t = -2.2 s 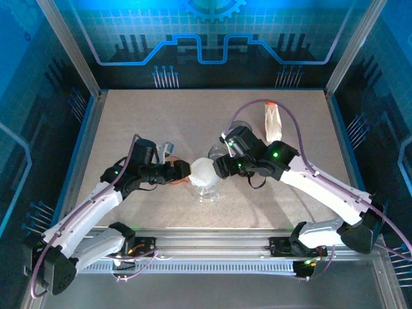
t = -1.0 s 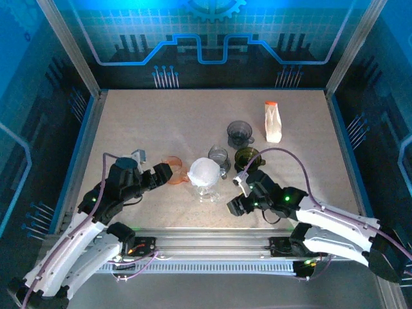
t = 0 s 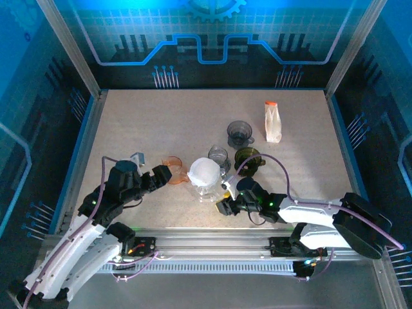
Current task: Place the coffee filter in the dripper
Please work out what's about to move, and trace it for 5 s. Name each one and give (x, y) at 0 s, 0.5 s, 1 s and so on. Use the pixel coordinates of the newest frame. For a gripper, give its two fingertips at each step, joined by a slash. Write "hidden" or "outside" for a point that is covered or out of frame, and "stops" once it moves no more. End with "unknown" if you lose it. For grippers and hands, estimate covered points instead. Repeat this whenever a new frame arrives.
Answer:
clear glass carafe: (206, 188) (206, 188) (205, 186) (201, 180) (196, 173) (192, 164) (187, 153) (186, 149) (185, 147) stops
clear dripper with white liner: (204, 174) (204, 174) (203, 171) (200, 166) (195, 158) (190, 149) (185, 137) (184, 133) (183, 130) stops
orange glass pitcher: (174, 171) (174, 171) (174, 171) (173, 170) (170, 169) (167, 169) stops
grey glass pitcher: (219, 160) (219, 160) (219, 160) (219, 159) (220, 157) (220, 156) (221, 152) (221, 150) stops
robot's left gripper: (155, 179)/(170, 171) (155, 179)/(170, 171) (153, 182)/(168, 173) (152, 187)/(166, 178) (150, 189)/(165, 179) (150, 192)/(164, 182) stops
robot's right gripper: (217, 203)/(224, 196) (216, 200)/(221, 196) (216, 198)/(220, 195) (213, 192)/(217, 189) (208, 183)/(212, 181) (201, 175)/(205, 173) (194, 163)/(198, 161) (190, 154)/(195, 152) (188, 161)/(199, 156) (178, 173)/(187, 165) (173, 176)/(179, 170)

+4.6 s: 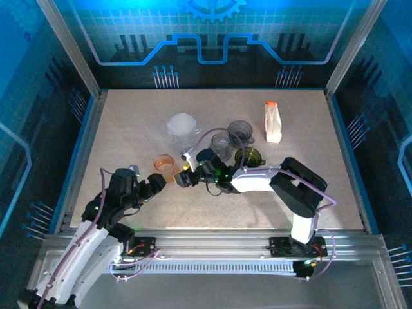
orange glass pitcher: (165, 168) (165, 168) (172, 173) (196, 185) (207, 191) stops
olive green dripper: (248, 161) (248, 161) (248, 161) (248, 161) (248, 161) (248, 161) (248, 161) (248, 161) (248, 161) (247, 159) (234, 165)
robot's right gripper: (175, 176)/(184, 168) (174, 176)/(179, 172) (180, 179)/(181, 178) (209, 194)/(210, 192) (217, 204)/(222, 199) (225, 188)/(237, 181) (238, 154)/(251, 151) (253, 155)/(267, 155) (254, 156)/(262, 156) (256, 155)/(257, 155) (245, 158)/(246, 158)

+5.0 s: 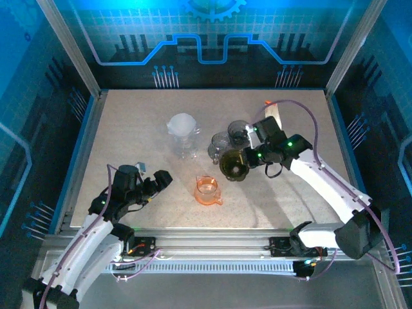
olive green dripper: (234, 165) (212, 180) (210, 180) stops
robot's right gripper: (244, 158)/(245, 158) (220, 171)/(221, 171) (215, 171)/(215, 171) (213, 170)/(214, 170) (211, 176)/(220, 172) (214, 162)/(228, 158) (251, 131)/(263, 131) (269, 126)/(275, 127) (269, 111)/(272, 112) (270, 107)/(273, 108) (268, 107)/(272, 108)

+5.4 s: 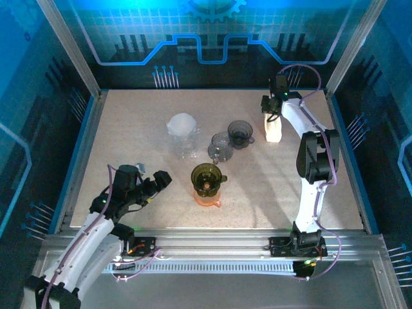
white paper coffee filter: (273, 121) (273, 121) (273, 121) (274, 121) (273, 125) (255, 142) (236, 159) (224, 168) (216, 172) (212, 174) (208, 175)
robot's right gripper: (267, 108)/(271, 108) (269, 108)/(269, 108) (271, 107)/(271, 107) (276, 106)/(276, 106) (280, 106)/(280, 106) (262, 121)/(262, 121) (236, 140)/(236, 140) (216, 155)/(216, 155) (203, 160)/(203, 160) (197, 163)/(197, 163) (192, 164)/(199, 160)

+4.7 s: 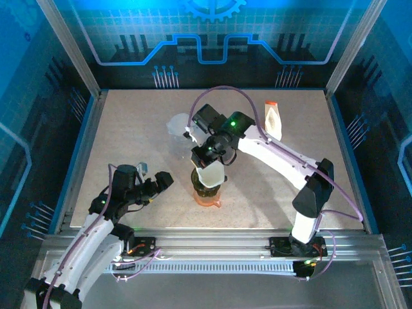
robot's left gripper: (159, 191)/(173, 180) (159, 191)/(173, 180) (163, 180)/(175, 171) (168, 174)/(180, 166) (171, 175)/(183, 166) (174, 173)/(187, 166) (184, 175)/(194, 171) (189, 177)/(194, 175) (188, 179)/(194, 177) stops
robot's right gripper: (196, 164)/(197, 164) (191, 163)/(201, 157) (207, 158)/(220, 151) (211, 164)/(218, 158) (207, 167)/(212, 164) (211, 165)/(211, 165) (213, 166)/(213, 166) (214, 169)/(215, 168) (208, 172)/(220, 162) (208, 177)/(220, 168) (207, 180)/(219, 172)

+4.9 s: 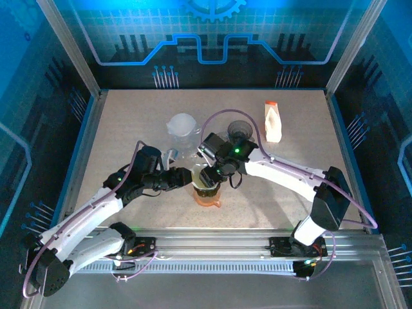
robot's right gripper: (207, 180)/(219, 171) (206, 181)/(218, 173) (206, 182)/(218, 174) (207, 182)/(219, 173) (207, 182)/(219, 174) (207, 178)/(219, 170) (214, 173)/(228, 166) (217, 176)/(231, 168) (217, 176)/(231, 169) (218, 177)/(231, 169) (202, 167)/(215, 157)

